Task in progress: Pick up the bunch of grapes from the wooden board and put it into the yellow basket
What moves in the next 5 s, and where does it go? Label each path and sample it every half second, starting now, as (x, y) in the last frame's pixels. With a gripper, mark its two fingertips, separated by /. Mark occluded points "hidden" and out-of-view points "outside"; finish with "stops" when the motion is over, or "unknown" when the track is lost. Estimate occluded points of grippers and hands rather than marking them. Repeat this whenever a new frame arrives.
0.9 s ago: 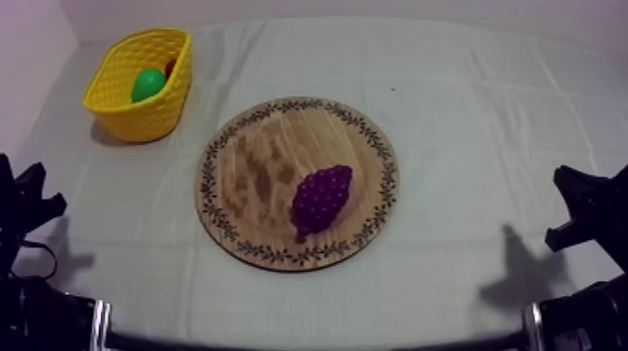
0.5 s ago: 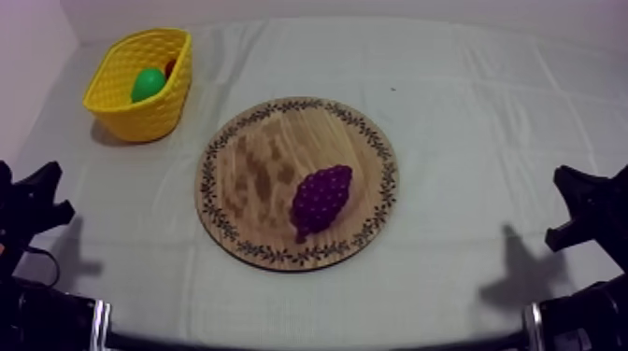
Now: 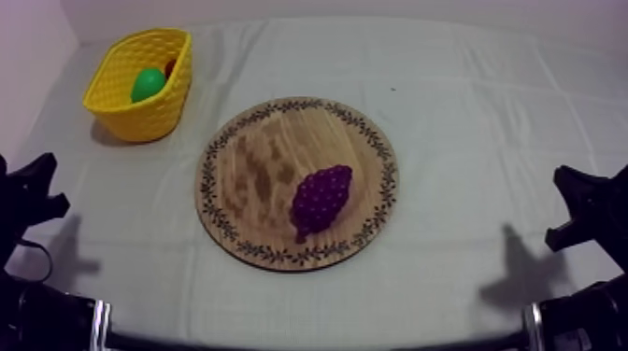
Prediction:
purple bunch of grapes: (321, 200) (321, 200) (321, 200) (321, 200) (321, 200) (321, 200) (321, 200) (321, 200) (321, 200) (317, 198) (306, 191)
robot's left gripper: (57, 163)/(57, 163) (40, 97)/(40, 97) (90, 12)/(90, 12) (201, 37)/(201, 37) (278, 93)/(278, 93) (280, 126)/(310, 144) (263, 141)/(331, 184) (280, 162)/(344, 200) (286, 171)/(344, 207) (291, 178)/(335, 204) (288, 175)/(325, 202)

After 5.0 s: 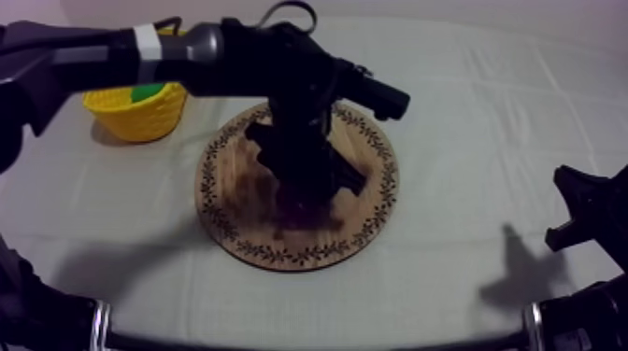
purple bunch of grapes: (305, 190) (218, 148) (178, 117) (162, 93) (146, 69) (130, 77) (130, 94) (139, 96) stops
green toy fruit: (148, 86) hidden hidden hidden (148, 86) (145, 86) (145, 80) (147, 75) stops
robot's left gripper: (287, 173)/(324, 200) (220, 146)/(254, 173) (134, 52)/(171, 64) (118, 21)/(154, 20) (131, 56)/(164, 55) (123, 56)/(159, 54) (83, 49)/(137, 41) (33, 30)/(55, 22) (16, 73)/(18, 72) (43, 161)/(43, 161) (56, 172)/(56, 172)

